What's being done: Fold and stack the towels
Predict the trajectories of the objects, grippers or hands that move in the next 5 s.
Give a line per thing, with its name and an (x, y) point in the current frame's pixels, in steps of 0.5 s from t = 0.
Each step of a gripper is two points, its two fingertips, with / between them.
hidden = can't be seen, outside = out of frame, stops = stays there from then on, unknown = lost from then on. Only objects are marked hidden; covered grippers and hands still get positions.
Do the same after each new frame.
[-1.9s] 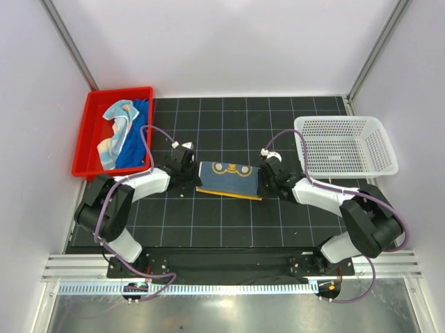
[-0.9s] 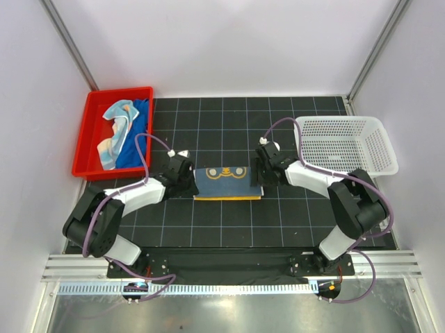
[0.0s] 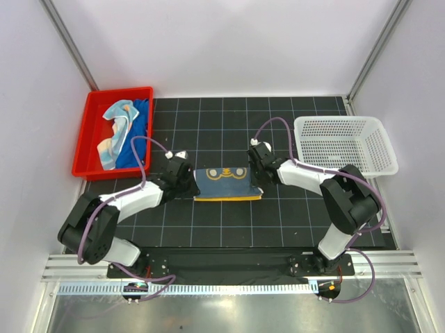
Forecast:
dark blue towel with yellow trim: (228, 183) (239, 179) (268, 163) (293, 149) (302, 147) (306, 144) (318, 147) (329, 151) (331, 151) (333, 151) (336, 151)
left gripper: (199, 193)/(195, 185) (195, 187)/(197, 181) (186, 194)/(190, 187) (178, 201)/(184, 194) (174, 206)/(180, 198) stops
right gripper: (254, 185)/(259, 186) (259, 170)/(263, 172) (281, 153)/(285, 154) (301, 138)/(305, 140) (306, 138)/(310, 140) (309, 137)/(313, 138) (315, 140)/(319, 141) (320, 143)/(324, 143) (323, 141)/(327, 142) (326, 140)/(331, 140) (331, 138)/(337, 139)

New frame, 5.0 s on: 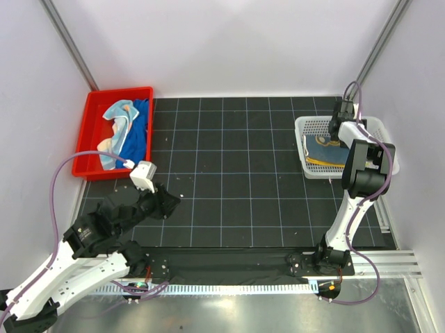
light blue polka-dot towel: (117, 133) (117, 133) (117, 133) (117, 133) (117, 133) (117, 133) (117, 134) (118, 136) (127, 140) (183, 150) (214, 168)
left gripper: (174, 208)/(180, 200) (168, 197)/(175, 189) (147, 153)/(157, 146) (132, 128)/(142, 121) (122, 126)/(130, 118) (123, 129)/(130, 121) (125, 129)/(130, 124) (126, 132)/(129, 128) (150, 134)/(153, 130) (195, 149)/(198, 145) (216, 170)/(224, 165)
right gripper: (331, 138)/(337, 139) (324, 131)/(335, 135) (286, 126)/(298, 130) (262, 123)/(275, 128) (256, 123)/(270, 128) (252, 125)/(266, 129) (250, 125)/(264, 130) (247, 126)/(261, 130) (246, 127)/(260, 130) (247, 127)/(261, 130) (247, 133)/(260, 135)

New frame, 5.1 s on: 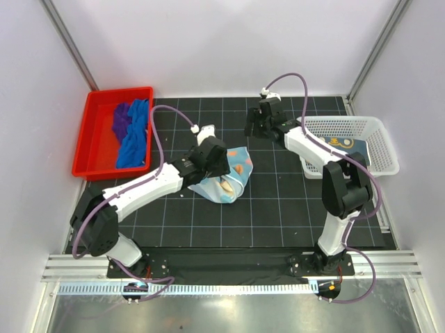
light blue polka-dot towel: (219, 175) (219, 175) (219, 175) (219, 175) (219, 175) (219, 175) (219, 175) (219, 174) (218, 173) (218, 173) (220, 158)
left gripper: (219, 176)/(229, 172) (203, 164)/(214, 157) (204, 166)/(216, 159) (203, 167)/(215, 160) (199, 169)/(211, 162) (197, 169)/(207, 162) (203, 166)/(209, 162) (204, 162)/(207, 158) (203, 157)/(207, 153) (204, 157)/(208, 153) (204, 146)/(207, 142)
right gripper: (247, 135)/(259, 137) (245, 142)/(255, 145) (243, 145)/(253, 147) (242, 145)/(252, 148) (241, 145)/(252, 148) (241, 145)/(252, 148) (242, 146)/(250, 148) (242, 148)/(246, 148) (240, 149)/(245, 149) (240, 149)/(244, 149) (249, 135)/(252, 136)

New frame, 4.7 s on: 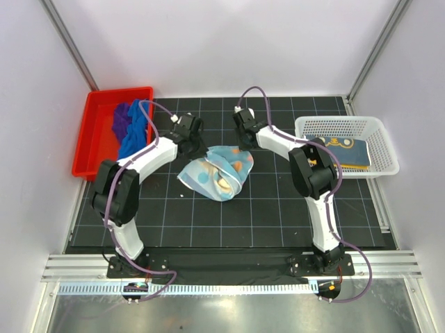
light blue polka-dot towel: (218, 172) (222, 145) (224, 146) (220, 152) (217, 155) (217, 158) (218, 163) (218, 169) (218, 174) (218, 178) (218, 178)
left gripper: (204, 154)/(208, 151) (203, 138)/(206, 134) (185, 127)/(187, 123) (178, 108)/(180, 104) (182, 102)/(185, 98) (186, 114)/(188, 110) (187, 128)/(190, 124) (186, 142)/(189, 138) (185, 156)/(188, 153) (185, 169)/(188, 165) (186, 178)/(189, 175)
right gripper: (241, 148)/(245, 148) (256, 121)/(259, 124) (262, 103)/(265, 107) (256, 94)/(259, 99) (244, 99)/(246, 103) (241, 111)/(244, 114) (245, 122)/(248, 126) (246, 136)/(248, 139) (246, 149)/(248, 153) (246, 162)/(248, 166) (246, 171)/(248, 175)

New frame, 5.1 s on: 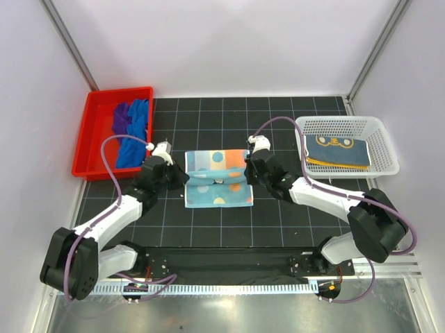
light blue polka-dot towel: (218, 178) (218, 178) (219, 179) (219, 179) (219, 179) (219, 179) (219, 179) (219, 178) (218, 169) (217, 158) (218, 163)
left gripper: (186, 180)/(189, 177) (188, 188)/(192, 184) (187, 197)/(193, 190) (187, 185)/(193, 180) (185, 162)/(191, 159) (185, 155)/(191, 152) (186, 154)/(191, 151) (186, 153)/(190, 151) (187, 144)/(190, 141) (187, 132)/(190, 129) (186, 144)/(189, 141)
right gripper: (245, 173)/(248, 178) (249, 184)/(252, 187) (251, 191)/(256, 193) (247, 184)/(254, 185) (246, 157)/(253, 158) (243, 153)/(250, 154) (243, 151)/(249, 152) (244, 150)/(248, 151) (245, 144)/(249, 145) (247, 138)/(250, 139) (250, 142)/(253, 144)

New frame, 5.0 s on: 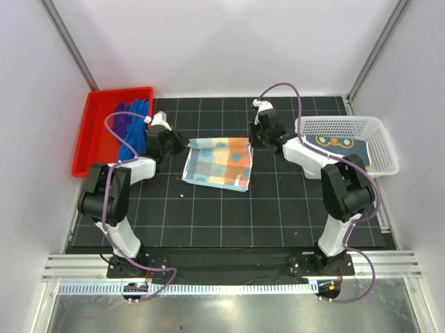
light blue polka-dot towel: (218, 163) (217, 169) (216, 171) stops
left gripper: (186, 145)/(189, 142) (182, 159)/(185, 153) (180, 167)/(184, 162) (180, 171)/(184, 166) (178, 177)/(184, 170) (182, 179)/(186, 171) (184, 181)/(188, 176) (183, 178)/(191, 172) (192, 180)/(202, 175) (195, 180)/(203, 170) (193, 184)/(200, 173)
right gripper: (250, 142)/(253, 145) (246, 161)/(248, 164) (247, 172)/(250, 175) (244, 177)/(247, 180) (244, 181)/(249, 184) (244, 180)/(249, 184) (246, 174)/(250, 180) (250, 172)/(257, 175) (247, 174)/(259, 174) (242, 175)/(255, 176) (238, 175)/(249, 177)

